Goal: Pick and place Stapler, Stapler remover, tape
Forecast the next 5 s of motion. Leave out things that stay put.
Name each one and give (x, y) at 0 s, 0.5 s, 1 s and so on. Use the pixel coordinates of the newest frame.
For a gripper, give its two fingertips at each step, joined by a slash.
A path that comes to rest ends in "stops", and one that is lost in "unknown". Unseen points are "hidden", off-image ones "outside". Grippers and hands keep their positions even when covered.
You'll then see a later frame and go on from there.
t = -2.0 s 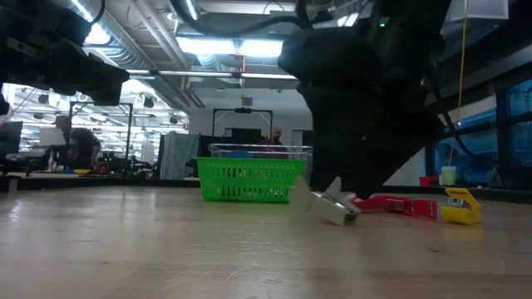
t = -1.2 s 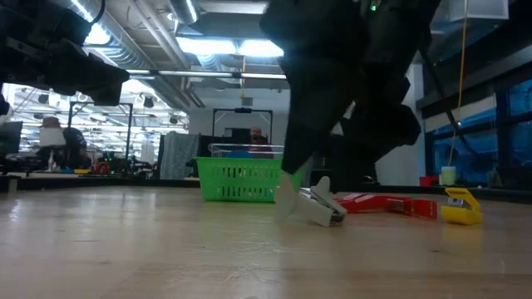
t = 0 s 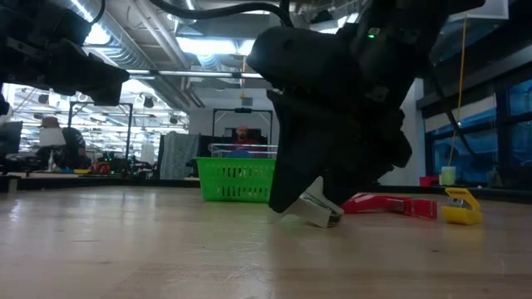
white staple remover: (306, 204) (305, 204) (278, 174) (222, 95) (194, 60) (214, 100) (236, 137) (243, 154) hidden hidden hidden
robot's right gripper: (271, 211)/(313, 216) (286, 214)/(298, 215) (257, 183)/(269, 188) (175, 58)/(187, 72) (180, 65)/(186, 72) (206, 106)/(209, 108) (230, 146)/(232, 146) (238, 156)/(241, 158) (244, 152)/(245, 160) (246, 132)/(251, 145) (271, 122)/(272, 126)

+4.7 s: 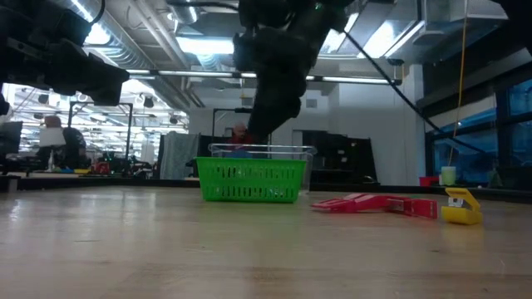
clear plastic bin: (262, 168) (262, 168) (262, 168) (262, 168) (261, 168) (265, 156) (278, 126) (331, 111) (386, 109) (405, 144) (396, 163)
robot's right gripper: (252, 129)/(257, 141) (297, 130)/(293, 132) (327, 130)/(319, 126) (318, 146)/(309, 138) (309, 160)/(301, 154) (311, 154)/(310, 153) (306, 118)/(306, 118) (348, 86)/(348, 86) (399, 80)/(399, 80) (425, 112)/(425, 113) (438, 148)/(438, 148)

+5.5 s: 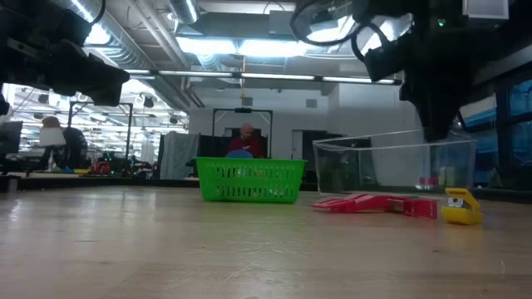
small red stapler: (354, 203) (354, 203) (354, 203) (354, 203) (354, 203) (354, 203) (354, 203) (354, 203) (352, 188) (349, 169) (339, 123)
robot's right gripper: (440, 140)/(433, 143) (384, 83)/(374, 94) (331, 29)/(311, 40) (334, 4)/(308, 20) (359, 26)/(333, 43) (392, 92)/(360, 100) (415, 147)/(373, 143) (408, 179)/(367, 172) (391, 216)/(358, 205) (382, 215)/(370, 212) (360, 138)/(350, 138)

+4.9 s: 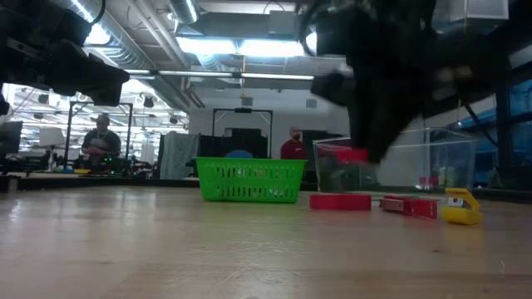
small red stapler: (347, 154) (317, 30) hidden (333, 11) (341, 50) (377, 125) (387, 164) (382, 179) (378, 192) stops
robot's right gripper: (368, 165)/(358, 164) (332, 27)/(324, 31) (334, 1)/(329, 5) (345, 18)/(342, 21) (350, 56)/(349, 57) (381, 128)/(378, 128) (391, 168)/(388, 167) (390, 170)/(385, 168) (381, 151)/(375, 149) (355, 99)/(352, 101) (348, 59)/(343, 65)

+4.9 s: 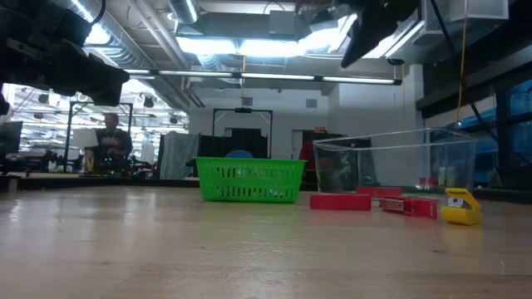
long red and metal stapler: (362, 203) (362, 203) (362, 203) (362, 203) (362, 203) (363, 203) (370, 203) (369, 165) (364, 99) (361, 17) (357, 71)
robot's right gripper: (346, 64)/(342, 68) (365, 34)/(355, 44) outside/(384, 8) (439, 34)/(400, 45) (376, 164)/(352, 157) (341, 192)/(325, 186) (348, 213)/(337, 208) (357, 207)/(356, 207) (345, 99)/(345, 99) (346, 13)/(346, 13) (342, 67)/(342, 67)

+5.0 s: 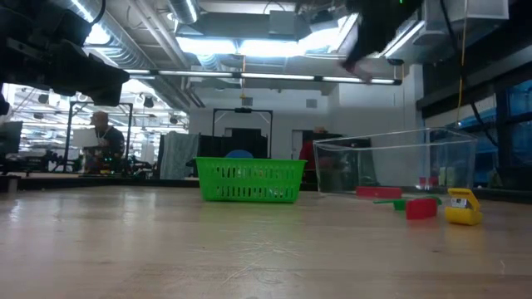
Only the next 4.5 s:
clear plastic bin: (396, 163) (396, 163) (394, 161) (390, 159) (381, 163) stops
small red stapler: (378, 192) (378, 192) (377, 190) (374, 186) (362, 193) stops
long red and metal stapler: (357, 71) (381, 142) (385, 176) (375, 184) (370, 192) stops
robot's right gripper: (342, 67)/(342, 67) (366, 153)/(366, 153) (363, 162)/(363, 162) (360, 180)/(360, 180) (346, 158)/(347, 159) (342, 111)/(342, 114) (358, 28)/(352, 40) outside outside outside

